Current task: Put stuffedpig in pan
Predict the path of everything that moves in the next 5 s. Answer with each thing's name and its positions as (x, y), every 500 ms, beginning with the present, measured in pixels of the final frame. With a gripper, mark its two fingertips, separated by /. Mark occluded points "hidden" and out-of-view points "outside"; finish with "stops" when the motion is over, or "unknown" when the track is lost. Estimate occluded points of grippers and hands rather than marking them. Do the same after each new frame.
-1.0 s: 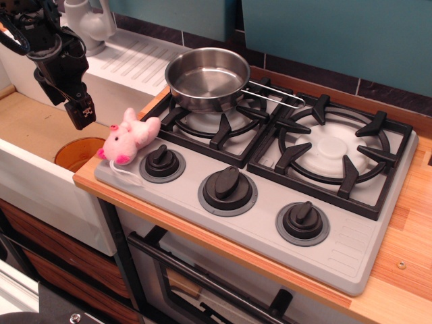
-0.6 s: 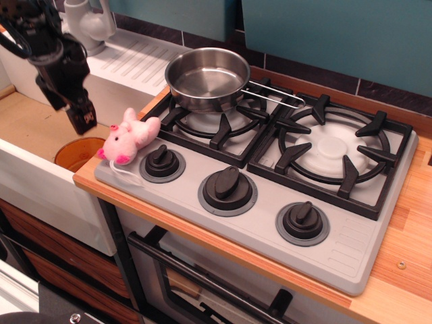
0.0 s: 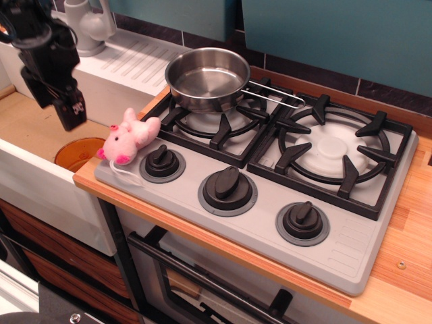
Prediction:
pink stuffed pig: (129, 138) (129, 138) (129, 138) (129, 138) (129, 138) (127, 141) (123, 136) (116, 130) (117, 94) (147, 59) (175, 43)
black robot gripper: (45, 106)/(74, 128) (45, 88)/(76, 109) (65, 101)/(101, 119) (85, 111)/(121, 132) (98, 126)/(133, 148) (103, 141)/(135, 161) (107, 144)/(128, 161) (100, 139)/(120, 155) (101, 103)/(121, 118) (132, 67)/(153, 81) (159, 49)/(180, 63)

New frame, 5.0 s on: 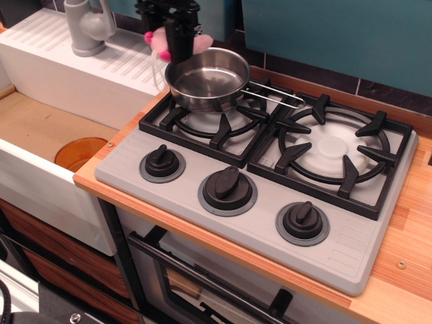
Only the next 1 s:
pink stuffed pig: (175, 43) (191, 73) (194, 78)
black robot gripper: (159, 49)/(180, 63) (164, 53)/(195, 70) (161, 50)/(194, 66)

